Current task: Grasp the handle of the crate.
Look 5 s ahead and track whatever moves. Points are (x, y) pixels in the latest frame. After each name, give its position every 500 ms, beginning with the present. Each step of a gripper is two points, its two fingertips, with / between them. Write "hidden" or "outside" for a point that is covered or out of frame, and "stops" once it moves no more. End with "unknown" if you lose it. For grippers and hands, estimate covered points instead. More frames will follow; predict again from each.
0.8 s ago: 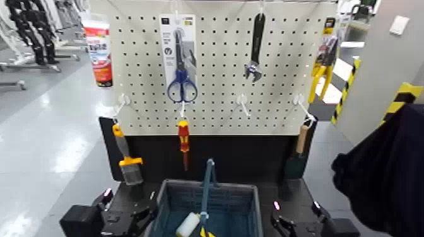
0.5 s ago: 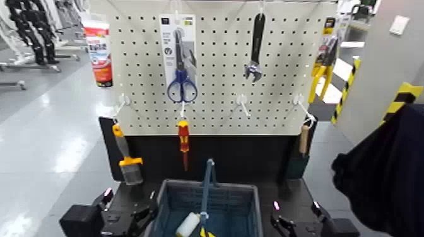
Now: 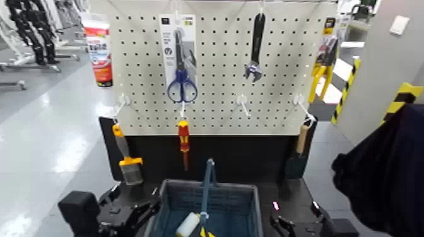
gray-blue crate with handle: (205, 211) (205, 211) (205, 211) (205, 211) (205, 211) (205, 211) (205, 211) (210, 209) (216, 207) (215, 210) (214, 213)
robot's left gripper: (119, 190)/(157, 193) (136, 183)/(162, 177) (169, 191)/(179, 176) (186, 190)/(190, 172) (197, 189)/(198, 169) (209, 187)/(209, 173) (213, 183)/(213, 181) (216, 182)/(216, 181) (220, 183)/(220, 182) (220, 184)/(220, 184) (216, 197)/(216, 196)

